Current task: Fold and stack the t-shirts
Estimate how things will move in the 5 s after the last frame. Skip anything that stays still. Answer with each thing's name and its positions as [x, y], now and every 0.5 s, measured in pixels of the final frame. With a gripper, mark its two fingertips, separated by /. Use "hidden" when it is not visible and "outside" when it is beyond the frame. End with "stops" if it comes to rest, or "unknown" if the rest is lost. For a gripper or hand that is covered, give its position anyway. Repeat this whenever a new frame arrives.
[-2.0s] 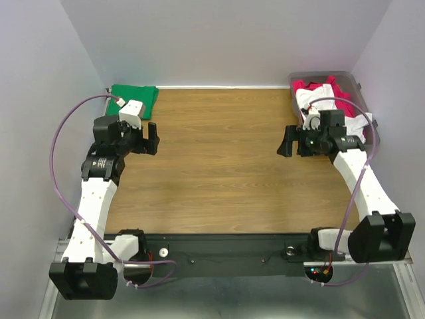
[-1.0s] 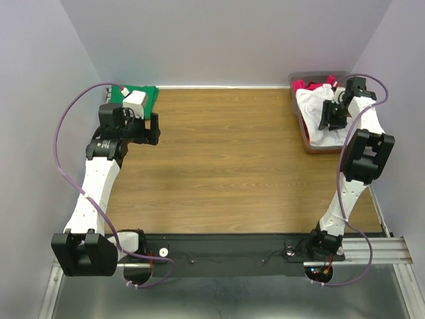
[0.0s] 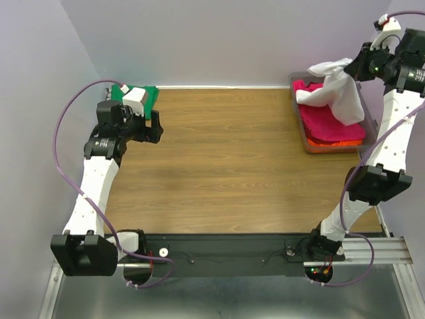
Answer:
white t-shirt: [335, 92] [296, 90] [237, 157] [232, 161] [232, 161] [230, 164] [225, 167] [221, 168] [218, 163] [217, 151] [217, 150]
robot's left gripper: [142, 125]/[163, 130] [145, 108]/[165, 113] [147, 114]/[166, 122] [186, 148]/[196, 157] [204, 156]/[212, 163] [199, 167]/[199, 167] [181, 173]/[187, 183] [174, 151]/[183, 161] [181, 156]/[181, 156] [160, 136]/[160, 136] [149, 120]/[149, 120]
robot's right gripper: [346, 67]/[346, 67] [315, 20]/[315, 20] [271, 91]/[283, 90] [269, 155]/[277, 156] [261, 177]/[267, 178] [259, 170]/[259, 170] [253, 134]/[260, 133] [258, 172]/[265, 170] [258, 188]/[258, 188] [276, 136]/[276, 136] [286, 119]/[286, 119]

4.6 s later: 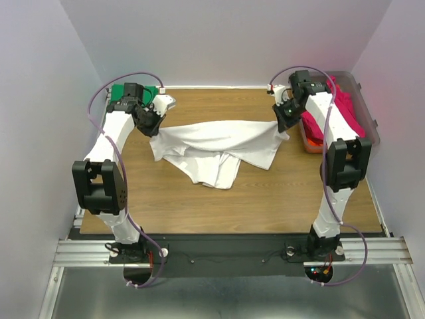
white t-shirt: [216, 148] [217, 151] [218, 155] [218, 157] [218, 157] [218, 157] [218, 157] [218, 157] [218, 157] [218, 157] [215, 154]
robot's left gripper: [157, 134]/[157, 134] [151, 123]/[151, 123] [156, 142]/[156, 142] [160, 143]/[160, 143] [149, 137]/[157, 141] [149, 149]/[157, 152] [152, 154]/[160, 156] [149, 154]/[157, 157] [148, 155]/[156, 159] [153, 161]/[160, 162] [154, 148]/[154, 148]
robot's right gripper: [280, 132]/[280, 132] [286, 117]/[286, 117] [282, 140]/[282, 140] [276, 138]/[276, 138] [274, 139]/[282, 135] [269, 163]/[275, 162] [261, 158]/[267, 154] [263, 156]/[264, 156] [264, 156]/[264, 156] [264, 156]/[264, 156] [266, 147]/[266, 147]

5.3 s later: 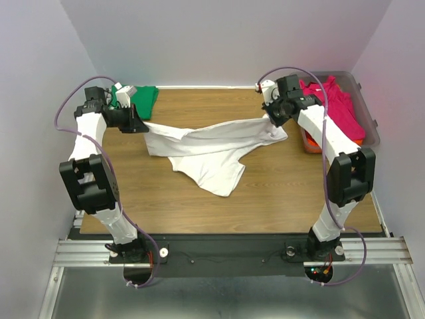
white t-shirt: [212, 150] [211, 148] [201, 112] [206, 108] [218, 149] [217, 189] [207, 184] [214, 173] [213, 172] [214, 176] [214, 179]
robot's left gripper: [149, 130]/[149, 130] [148, 124]/[148, 124] [134, 68]/[134, 68] [132, 78]/[132, 78] [119, 119]/[119, 119] [134, 122]/[134, 122] [149, 122]/[149, 122] [156, 117]/[156, 117] [157, 124]/[157, 124] [161, 151]/[161, 151] [161, 167]/[161, 167]
robot's right gripper: [272, 122]/[272, 122] [277, 115]/[277, 115] [292, 59]/[292, 59] [309, 62]/[309, 62] [372, 72]/[372, 72] [310, 97]/[310, 97] [272, 129]/[272, 129] [273, 121]/[273, 121] [274, 120]/[274, 120] [276, 125]/[276, 125] [276, 134]/[276, 134]

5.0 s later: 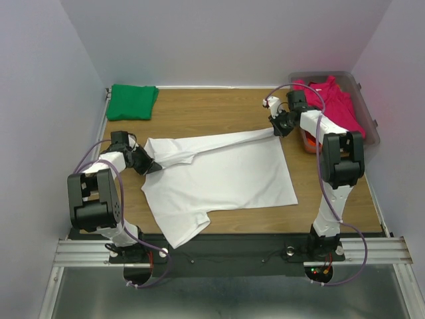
white t-shirt: [214, 179] [214, 179] [214, 179] [214, 180] [215, 180] [215, 180] [215, 180] [216, 171] [217, 167] [218, 167] [217, 163]
robot's left gripper: [160, 167]/[160, 167] [160, 172]/[160, 172] [161, 173]/[161, 173] [162, 175]/[162, 175] [159, 179]/[165, 171] [145, 139]/[149, 136] [152, 143]/[154, 142] [144, 132]/[147, 130] [134, 110]/[142, 110] [154, 139]/[163, 142] [156, 134]/[162, 135]
robot's right gripper: [276, 134]/[276, 134] [277, 139]/[277, 139] [277, 139]/[277, 139] [278, 145]/[278, 145] [278, 151]/[282, 144] [272, 122]/[276, 118] [266, 137]/[268, 136] [264, 128]/[268, 126] [271, 126]/[277, 121] [275, 160]/[279, 157] [275, 159]/[278, 156]

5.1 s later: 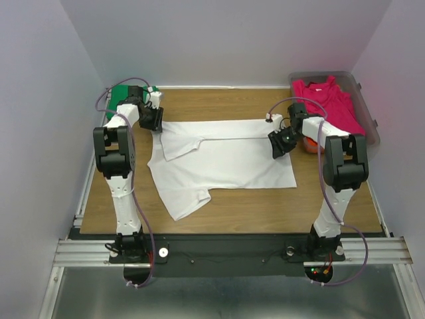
white t-shirt: [216, 161] [216, 159] [216, 159] [216, 159] [217, 159] [217, 159] [217, 157] [218, 156] stops
robot's left gripper: [155, 130]/[162, 131] [149, 124]/[159, 131] [152, 165]/[160, 174] [160, 183]/[165, 195] [168, 193]/[171, 205] [166, 196]/[166, 196] [163, 195]/[163, 195] [162, 166]/[162, 166] [162, 147]/[162, 147] [163, 149]/[163, 149] [163, 152]/[163, 152]
robot's right gripper: [274, 157]/[278, 154] [284, 156]/[289, 151] [292, 185]/[295, 179] [292, 183]/[293, 181] [293, 182]/[293, 182] [294, 181]/[294, 181] [299, 171]/[299, 171] [292, 157]/[292, 157] [286, 144]/[286, 144] stops

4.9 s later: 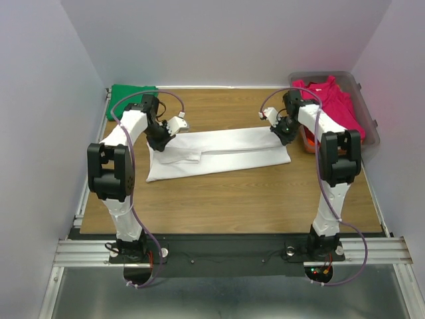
robot's left gripper: [163, 151]/[163, 151] [160, 164]/[160, 164] [162, 180]/[162, 180] [163, 166]/[163, 166] [164, 162]/[164, 162] [163, 162]/[163, 162] [157, 147]/[161, 152] [163, 158]/[168, 163] [165, 165]/[168, 168] [163, 157]/[168, 161] [172, 168]/[177, 170]
robot's right gripper: [284, 144]/[284, 144] [289, 148]/[289, 148] [290, 153]/[290, 153] [286, 152]/[286, 152] [285, 149]/[285, 149] [284, 150]/[284, 149] [288, 147]/[293, 142] [284, 160]/[288, 158] [290, 164]/[290, 164] [288, 160]/[292, 158] [281, 157]/[282, 156]

